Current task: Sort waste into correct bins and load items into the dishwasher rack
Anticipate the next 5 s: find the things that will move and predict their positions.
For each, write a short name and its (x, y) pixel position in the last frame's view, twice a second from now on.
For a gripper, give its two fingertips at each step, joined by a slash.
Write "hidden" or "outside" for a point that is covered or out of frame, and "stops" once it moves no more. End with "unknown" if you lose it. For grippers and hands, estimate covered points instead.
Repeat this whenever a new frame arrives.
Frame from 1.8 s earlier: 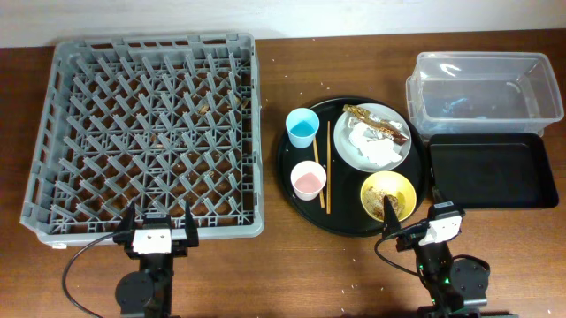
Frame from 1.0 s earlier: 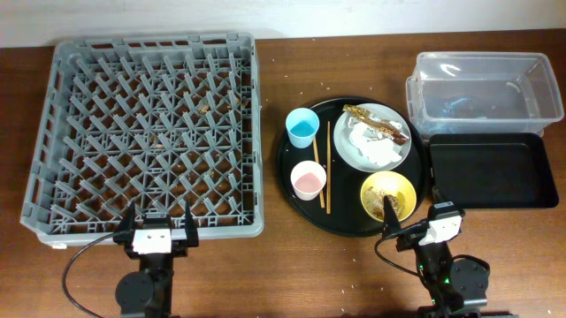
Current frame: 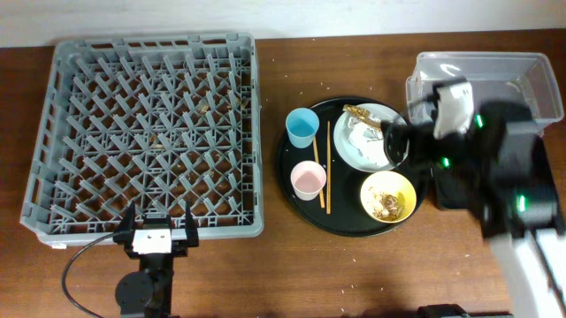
crumpled white napkin: (375, 148) (375, 148) (375, 148) hidden hidden (465, 114) stops
crumpled white napkin: (373, 128) (373, 128) (373, 128) (374, 128) (374, 128) (370, 117) (380, 102) (437, 86) (433, 94) stops
gold and brown wrapper: (376, 124) (376, 124) (376, 124) (376, 124) (376, 124) (378, 119) (395, 109) (451, 93) stops
robot's right gripper: (382, 124)/(428, 114) (347, 146)/(377, 143) (370, 152)/(370, 152) (459, 80)/(497, 99) (359, 119)/(392, 107) (363, 135)/(375, 130) (389, 87)/(389, 87) (443, 64)/(475, 81) (445, 61)/(481, 82) (394, 115)/(437, 126) (346, 184)/(366, 184)

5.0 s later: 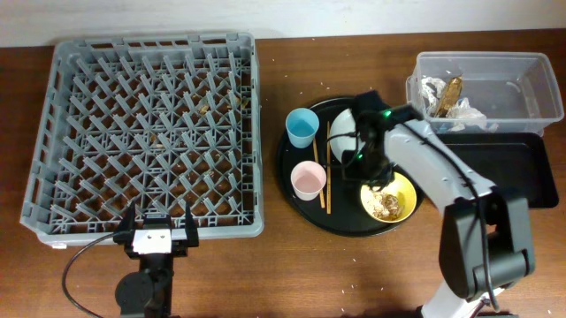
yellow bowl: (388, 196) (389, 197) (394, 193) (439, 184) (457, 176) (465, 156) (465, 150) (460, 148) (455, 138) (464, 138) (470, 138)
food scraps: (385, 204) (386, 205) (391, 200) (437, 189) (456, 183) (465, 163) (468, 156) (466, 155) (465, 168) (469, 178) (471, 184)
robot's right gripper: (346, 184)/(366, 184) (358, 200)/(366, 200) (367, 198)/(367, 198) (406, 177)/(406, 177) (430, 170)/(431, 170) (448, 134)/(448, 134) (460, 135)/(460, 135) (451, 137)/(451, 137) (448, 131)/(448, 131) (465, 145)/(465, 145) (473, 135)/(473, 135)

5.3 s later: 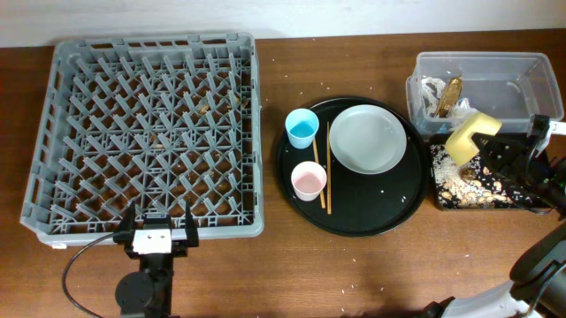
yellow bowl: (471, 139) (469, 142) (466, 146) (449, 158) (382, 185) (376, 192) (371, 196) stops
pink cup: (308, 180) (308, 180) (308, 180) (308, 180) (308, 180) (308, 180) (312, 173) (322, 156) (317, 141) (264, 153) (248, 152)
robot's left gripper: (136, 204)/(186, 202) (136, 204)/(186, 202) (136, 204)/(186, 202) (136, 204)/(186, 202) (136, 204)/(186, 202) (136, 204)/(186, 202) (136, 204)/(186, 202) (134, 199)/(184, 196) (192, 128)/(224, 131) (248, 161)/(246, 138) (255, 167)/(254, 153)
robot's right gripper: (474, 136)/(474, 136) (474, 136)/(474, 136) (471, 140)/(471, 140) (430, 141)/(430, 141) (354, 192)/(354, 192) (341, 170)/(361, 170) (320, 179)/(331, 179) (338, 159)/(339, 159) (342, 137)/(342, 137) (275, 147)/(275, 147) (257, 150)/(257, 150)

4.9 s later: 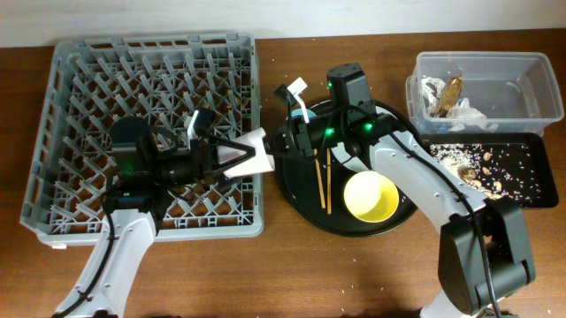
pink cup: (249, 155) (244, 144) (212, 133) (231, 180) stops
blue cup: (302, 127) (302, 127) (302, 127) (302, 127) (302, 127) (303, 112) (269, 124) (258, 123) (256, 119) (250, 118) (238, 119)
robot's left gripper: (255, 167)/(253, 152) (250, 155)/(248, 149) (202, 153)/(218, 138) (211, 192)/(249, 185) (161, 132)/(205, 118) (204, 134)/(244, 125) (271, 136)/(276, 132) (267, 132)/(268, 127) (262, 129)/(261, 123) (256, 125)/(254, 119) (248, 128)/(252, 123)
robot's right gripper: (256, 148)/(256, 148) (267, 144)/(270, 140) (324, 119)/(336, 124) (331, 135)/(353, 141) (307, 121)/(331, 122) (331, 108)/(331, 108) (272, 128)/(272, 128) (266, 121)/(266, 121) (267, 121)/(267, 121) (264, 125)/(264, 125) (281, 118)/(292, 123)

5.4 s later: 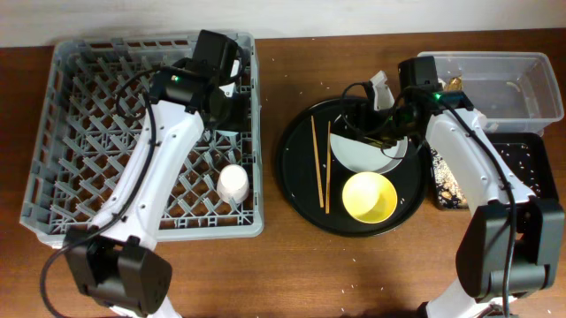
yellow bowl: (370, 197) (370, 197) (370, 197) (339, 164) (215, 40) (226, 79) (229, 88) (230, 88) (231, 88) stops
light grey plate: (368, 140) (368, 140) (368, 140) (368, 140) (368, 140) (368, 140) (368, 140) (377, 156) hidden (187, 72) (187, 76)
robot's left gripper: (213, 116)/(241, 119) (214, 130)/(250, 134) (334, 154)/(363, 162) (338, 179)/(338, 179) (196, 44)/(196, 44) (215, 65)/(237, 71) (290, 94)/(321, 99) (345, 155)/(346, 155) (184, 47)/(184, 47) (160, 73)/(172, 73) (138, 90)/(195, 83)
robot's right gripper: (332, 129)/(353, 136) (337, 132)/(359, 138) (429, 133)/(461, 148) (426, 132)/(467, 151) stops

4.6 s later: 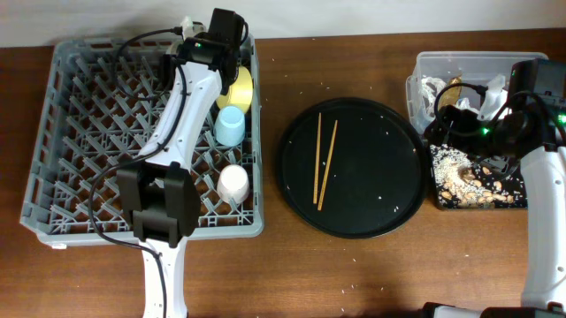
wooden chopstick: (317, 158) (317, 158) (317, 158) (317, 158) (317, 158) (317, 158) (317, 158) (316, 159) (211, 142) (200, 146) (203, 148)
robot's left gripper: (161, 76)/(190, 76) (149, 99)/(205, 97) (145, 137)/(206, 146) (148, 99)/(211, 113) (136, 139)/(194, 149) (269, 99)/(311, 121) (312, 134)/(333, 140) (317, 167)/(317, 167) (199, 122)/(199, 122) (217, 114)/(243, 113) (322, 167)/(332, 168)

